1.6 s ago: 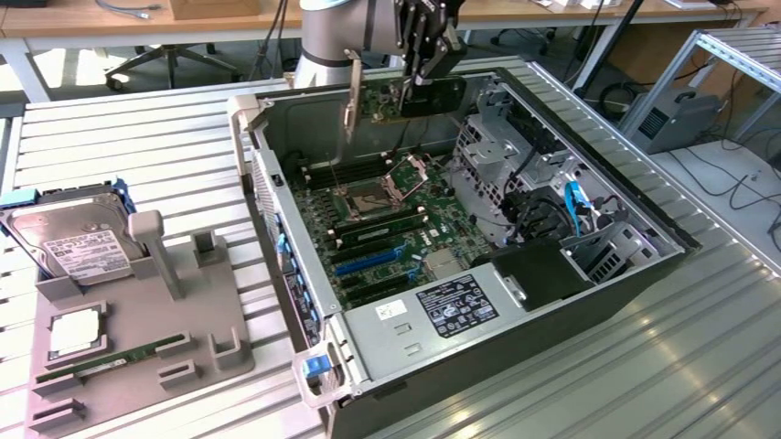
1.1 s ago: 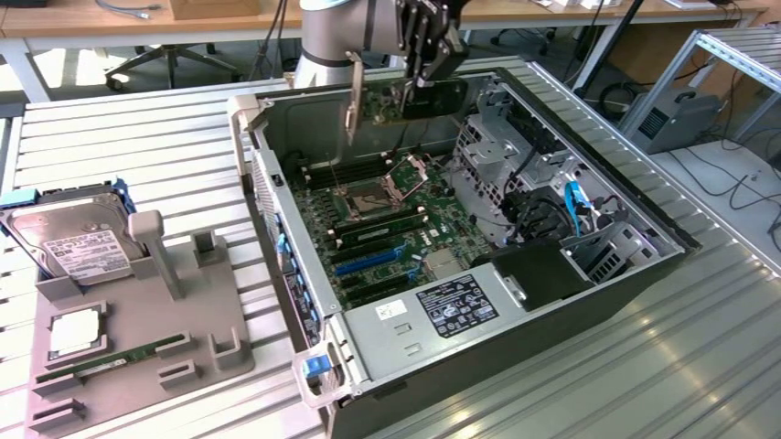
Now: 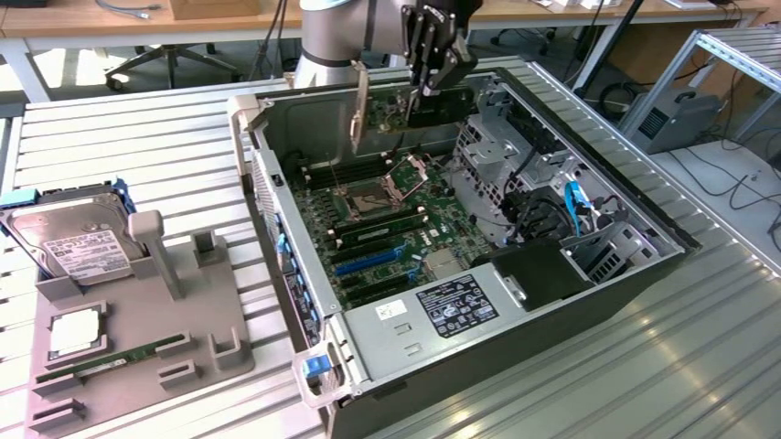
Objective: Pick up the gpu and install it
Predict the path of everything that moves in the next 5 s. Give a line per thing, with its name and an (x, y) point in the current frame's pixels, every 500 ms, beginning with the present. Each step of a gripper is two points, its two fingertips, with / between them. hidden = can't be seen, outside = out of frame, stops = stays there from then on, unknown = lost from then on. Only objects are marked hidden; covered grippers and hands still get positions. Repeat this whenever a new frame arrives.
graphics card with metal bracket: (415, 110) (419, 117) (425, 129) (432, 144) (434, 157) (437, 169) (438, 177) stops
gripper: (415, 98)/(421, 106) (420, 106)/(426, 114) (424, 113)/(430, 121) (430, 128)/(437, 137) (443, 170)/(450, 180) (439, 166)/(446, 176) stops

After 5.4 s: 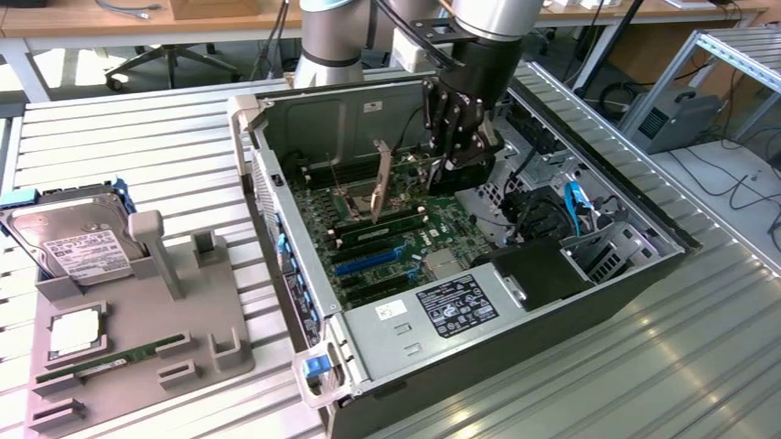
graphics card with metal bracket: (436, 178) (435, 179) (435, 180) (434, 180) (434, 181) (432, 181) (429, 179) (426, 177) (422, 175) stops
gripper: (436, 167)/(442, 177) (435, 168)/(442, 177) (435, 168)/(442, 178) (435, 169)/(442, 178) (435, 169)/(442, 179) (434, 170)/(440, 179) (431, 171)/(438, 180) (430, 171)/(437, 181) (426, 165)/(432, 175) stops

